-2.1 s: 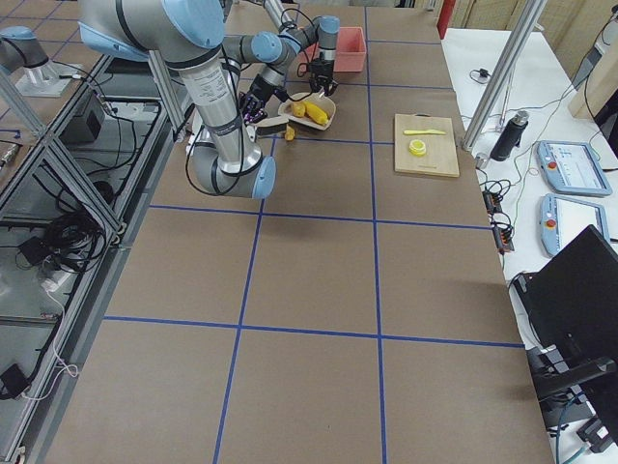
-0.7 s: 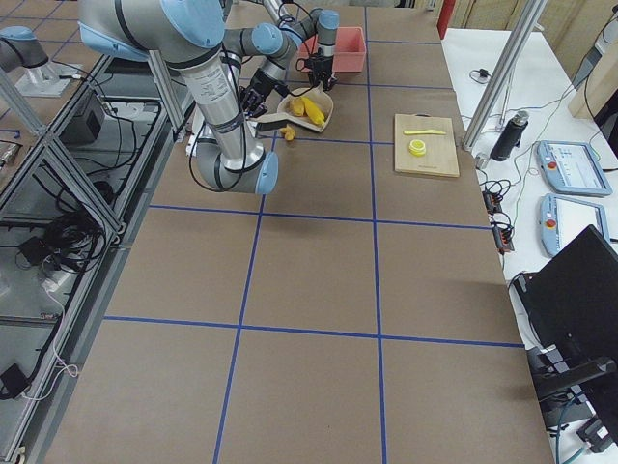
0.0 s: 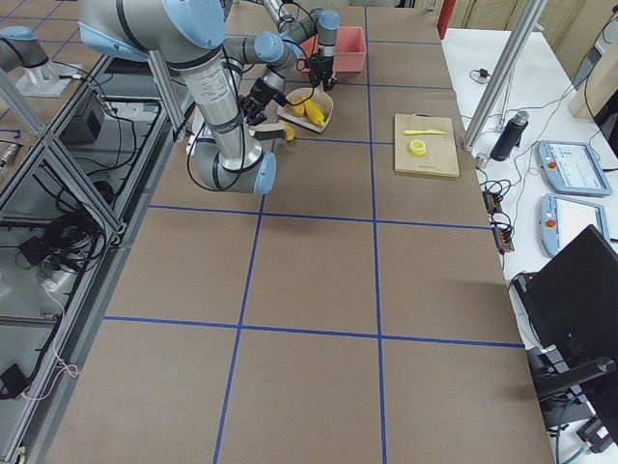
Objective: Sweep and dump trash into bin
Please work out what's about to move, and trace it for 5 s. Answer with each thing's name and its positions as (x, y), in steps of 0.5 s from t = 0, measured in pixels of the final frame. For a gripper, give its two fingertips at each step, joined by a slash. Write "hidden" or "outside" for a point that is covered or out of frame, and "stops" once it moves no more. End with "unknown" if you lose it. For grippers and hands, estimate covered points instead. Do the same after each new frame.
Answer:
beige hand brush: (259, 132) (256, 134) (258, 132) (263, 127) (272, 119) (283, 110) (281, 119) (280, 125) (283, 123) (286, 121) (290, 116)
toy ginger root: (288, 131) (288, 131) (288, 131) (293, 130) (297, 130) (300, 130) (301, 130) (302, 128) (305, 125) (307, 122) (309, 120)
robot's right gripper: (235, 129)/(240, 133) (235, 132)/(240, 136) (238, 130)/(242, 134) (243, 129)/(247, 133) (252, 120)/(257, 124) (263, 107)/(267, 111) (259, 103)/(263, 107) (256, 127)/(260, 131) (258, 133)/(263, 137) (265, 126)/(269, 130) (269, 115)/(274, 119)

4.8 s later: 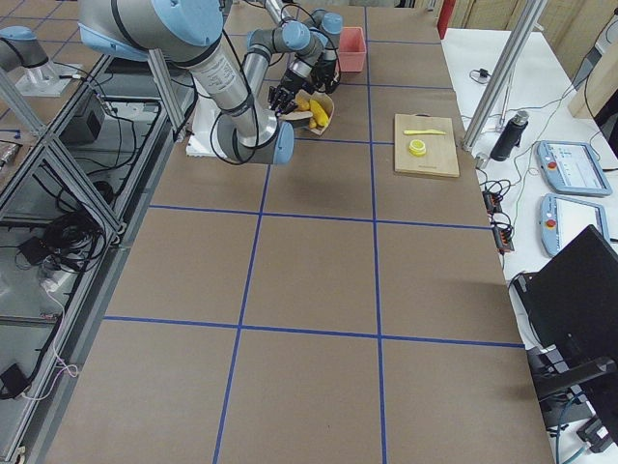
beige hand brush: (288, 120) (292, 111) (296, 105) (306, 120) (323, 157) (339, 193) (355, 220) (336, 256) (315, 293) (310, 300) (306, 306)
beige dustpan: (310, 109) (310, 109) (310, 109) (310, 109) (309, 108) (308, 107) (305, 103) (318, 90) (331, 77) (339, 49) (346, 21)
yellow corn cob: (319, 113) (319, 113) (319, 114) (318, 114) (317, 113) (315, 112) (311, 104) (326, 91) (343, 77) (349, 48) (355, 19)
yellow-brown toy potato: (301, 103) (301, 104) (301, 104) (300, 104) (298, 104) (298, 105) (296, 102) (306, 91) (318, 79) (325, 52) (331, 26)
toy ginger root: (309, 120) (309, 120) (309, 120) (308, 120) (307, 120) (305, 119) (303, 112) (317, 99) (331, 86) (338, 58) (343, 30)
robot's left gripper: (324, 100)/(324, 99) (324, 100)/(324, 100) (324, 100)/(323, 99) (323, 99)/(323, 99) (321, 100)/(321, 99) (318, 100)/(318, 100) (320, 99)/(320, 99) (327, 91)/(326, 91) (335, 72)/(335, 72) (342, 44)/(342, 44) (337, 18)/(337, 18)
robot's right gripper: (268, 119)/(273, 122) (273, 108)/(277, 112) (273, 97)/(277, 101) (276, 115)/(281, 119) (290, 154)/(294, 158) (303, 189)/(305, 195) (317, 215)/(319, 221) (301, 257)/(301, 265) (277, 284)/(276, 292) (270, 301)/(268, 310) (269, 301)/(268, 309)

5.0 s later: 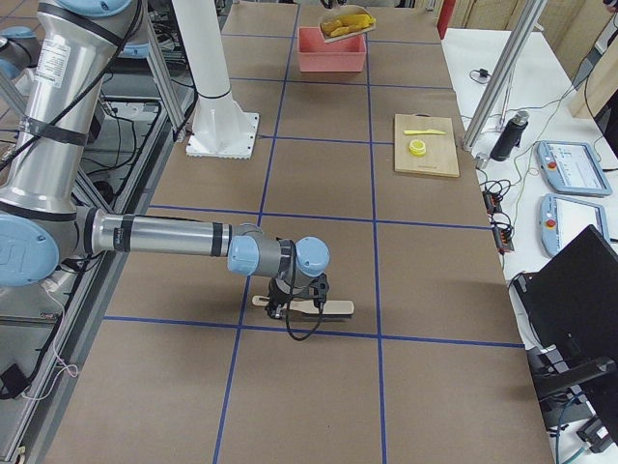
beige dustpan: (347, 22) (341, 9) (343, 6) (346, 7) (350, 16) (354, 24) (353, 48) (347, 85) (338, 101) (336, 108) (335, 114)
yellow corn cob: (355, 20) (349, 5) (342, 21) (337, 36) (335, 40) (333, 43) stops
yellow-brown toy potato: (331, 27) (326, 14) (326, 24) (326, 33) hidden hidden hidden hidden hidden hidden hidden
toy ginger root: (344, 31) (338, 18) (334, 32) (330, 46) (326, 46) (323, 46) stops
robot's left gripper: (338, 20)/(338, 20) (332, 4)/(332, 4) outside outside outside (358, 8)/(357, 8) (358, 50)/(358, 50) (349, 74)/(349, 74) (340, 89)/(340, 89) (337, 101)/(337, 101) (337, 103)/(336, 103)
robot's right gripper: (269, 301)/(268, 310) (270, 300)/(269, 308) (273, 295)/(271, 311) (285, 281)/(283, 310) (321, 288)/(320, 319) (340, 294)/(340, 326) (344, 298)/(344, 331) (343, 304)/(343, 337) (341, 309)/(340, 342) (348, 304)/(348, 336) (350, 303)/(352, 335)

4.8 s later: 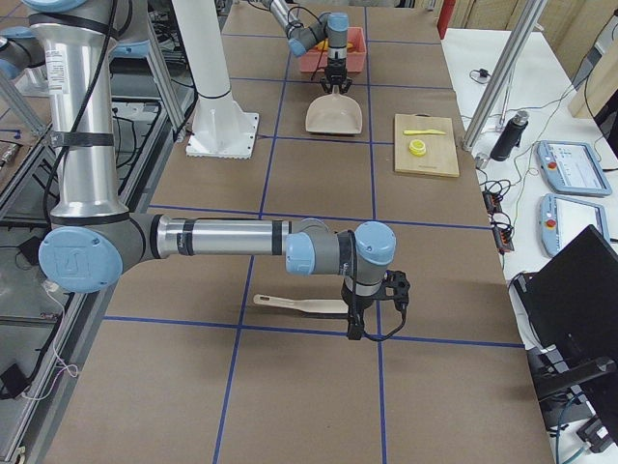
robot's left gripper: (337, 103)/(337, 103) (337, 104)/(337, 104) (340, 105)/(340, 105) (342, 105)/(339, 105) (349, 96)/(331, 96) (359, 74)/(339, 77) (382, 44)/(363, 53) (379, 12)/(364, 22) outside outside outside

